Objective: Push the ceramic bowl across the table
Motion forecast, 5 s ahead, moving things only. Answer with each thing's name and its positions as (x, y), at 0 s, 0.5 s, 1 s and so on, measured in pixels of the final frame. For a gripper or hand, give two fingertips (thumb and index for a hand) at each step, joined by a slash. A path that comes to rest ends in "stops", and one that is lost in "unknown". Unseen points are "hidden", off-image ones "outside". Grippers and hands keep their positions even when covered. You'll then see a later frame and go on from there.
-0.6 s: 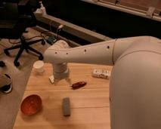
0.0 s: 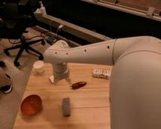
human hand: outside outside (2, 21)/(5, 20) (3, 21)/(7, 20) (5, 21)/(9, 20) (5, 21)/(10, 20) (3, 21)/(6, 20) (1, 21)/(3, 19) (1, 20)/(3, 18) (4, 22)/(8, 20) (6, 24)/(11, 22)
robot's right gripper: (57, 85)/(73, 83) (57, 85)/(73, 83) (57, 85)/(73, 83) (57, 85)/(73, 83) (57, 85)/(73, 83) (53, 84)/(69, 80) (37, 90)/(53, 82) (23, 106)/(38, 92) (14, 118)/(23, 105) (10, 122)/(11, 120) (9, 123)/(10, 121)

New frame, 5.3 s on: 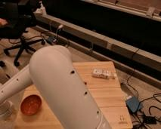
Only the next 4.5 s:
red ceramic bowl: (31, 105) (32, 105) (35, 102) (40, 99) (46, 96) (51, 95) (56, 93) (61, 93) (66, 93) (72, 93)
gray rectangular eraser: hidden hidden hidden hidden hidden hidden (66, 107) (67, 108) (69, 109) (71, 111)
human hand: (4, 25)/(8, 23) (1, 29)/(4, 27) (0, 28)/(2, 26) outside outside outside outside outside outside outside
robot's right gripper: (11, 122)/(12, 120) (14, 122)/(15, 120) (21, 115)/(22, 114) (27, 109)/(27, 108) (34, 103)/(35, 102) (39, 100)/(40, 99) (44, 96)/(45, 96) (49, 95)/(50, 94) (54, 95)/(54, 94) (60, 94)/(61, 94)

